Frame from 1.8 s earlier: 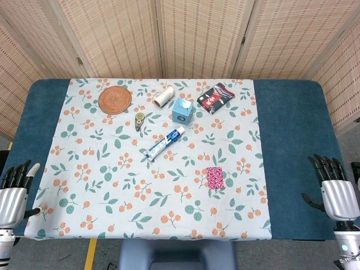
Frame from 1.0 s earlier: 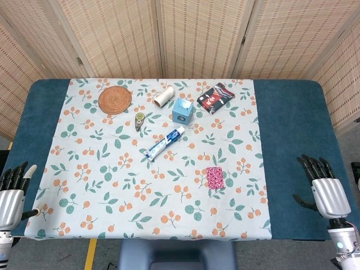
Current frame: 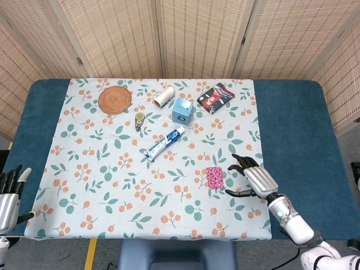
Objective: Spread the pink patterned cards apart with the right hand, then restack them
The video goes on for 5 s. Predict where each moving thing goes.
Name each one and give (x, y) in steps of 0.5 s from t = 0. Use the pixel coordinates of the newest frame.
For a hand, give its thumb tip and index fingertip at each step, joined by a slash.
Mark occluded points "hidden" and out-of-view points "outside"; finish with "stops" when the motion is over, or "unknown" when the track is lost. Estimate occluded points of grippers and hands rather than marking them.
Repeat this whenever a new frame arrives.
pink patterned card: (215, 178) (215, 178) (215, 178) (215, 180) (216, 189) (217, 199) (217, 199) (218, 199) stops
pink patterned card: (215, 178) (215, 178) (215, 178) (215, 179) (216, 182) (216, 187) (216, 187) (217, 187) (225, 186) (229, 186) (232, 185)
right robot hand: (226, 191)/(228, 169) (219, 189)/(223, 169) (212, 188)/(218, 169) (210, 192)/(215, 173) (212, 202)/(216, 182) (214, 213)/(217, 191) (214, 206)/(217, 184) (213, 204)/(217, 182) (226, 200)/(232, 180) (228, 202)/(233, 181) (231, 200)/(237, 179)

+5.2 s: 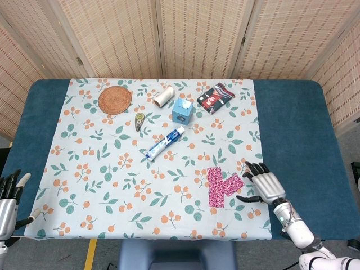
pink patterned card: (216, 196) (216, 196) (217, 197) (217, 197) (217, 197) (217, 197) (216, 201) (216, 205) stops
right robot hand: (236, 196)/(243, 176) (224, 211)/(228, 190) (225, 217)/(228, 195) (233, 213)/(236, 192) (233, 208)/(237, 187) (218, 209)/(221, 188) (212, 216)/(214, 193) (213, 214)/(214, 189) (216, 195)/(218, 171) (214, 190)/(213, 167) (215, 189)/(214, 166)

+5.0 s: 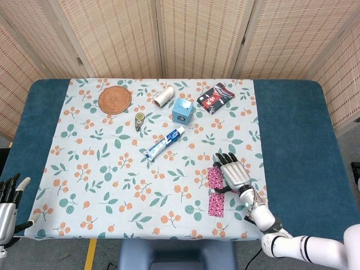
pink patterned card: (215, 178) (215, 178) (215, 178) (215, 178) (216, 181) (216, 191) (215, 201) (216, 204) stops
right robot hand: (215, 189)/(214, 166) (215, 189)/(213, 166) (213, 189)/(212, 166) (214, 189)/(213, 166) (215, 191)/(215, 169) (216, 202)/(215, 178) (214, 213)/(212, 189) (214, 216)/(213, 192) (214, 217)/(213, 191) (218, 214)/(217, 188) (231, 201)/(233, 175)

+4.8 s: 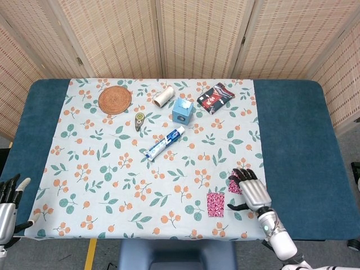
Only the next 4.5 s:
pink patterned card: (237, 183) (237, 183) (237, 183) (237, 183) (238, 183) (225, 193) (217, 201) (215, 205) stops
right robot hand: (228, 205)/(229, 178) (236, 195)/(240, 170) (234, 195)/(238, 170) (235, 194)/(238, 170) (237, 195)/(238, 172) (226, 205)/(226, 181) (218, 213)/(216, 189) (216, 218)/(213, 194) (217, 218)/(213, 192) (222, 214)/(218, 186)

